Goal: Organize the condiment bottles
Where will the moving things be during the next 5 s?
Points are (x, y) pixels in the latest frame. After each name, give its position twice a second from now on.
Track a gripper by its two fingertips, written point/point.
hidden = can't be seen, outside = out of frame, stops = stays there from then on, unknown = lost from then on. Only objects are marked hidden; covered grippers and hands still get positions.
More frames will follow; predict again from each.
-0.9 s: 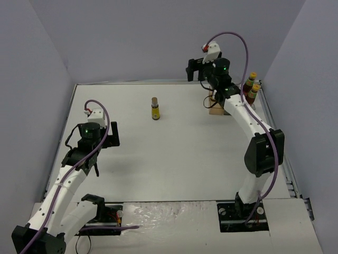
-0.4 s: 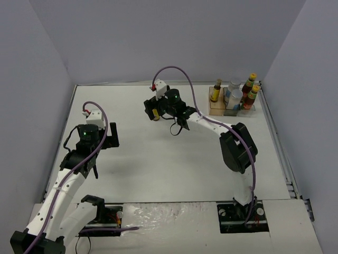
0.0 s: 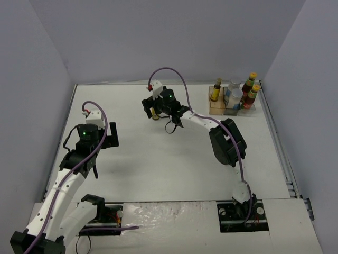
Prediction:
small brown bottle with yellow label: (155, 109) (154, 109) (183, 104) (211, 97) (217, 98) stops
robot's right gripper: (144, 110)/(156, 101) (149, 105)/(153, 103) (176, 100)/(181, 98) (215, 83)/(220, 82) (214, 93)/(218, 93) (212, 94)/(221, 93) (214, 82)/(233, 81) (236, 93)/(259, 94) (242, 129)/(265, 132) (243, 135)/(265, 138) (241, 135)/(263, 138)

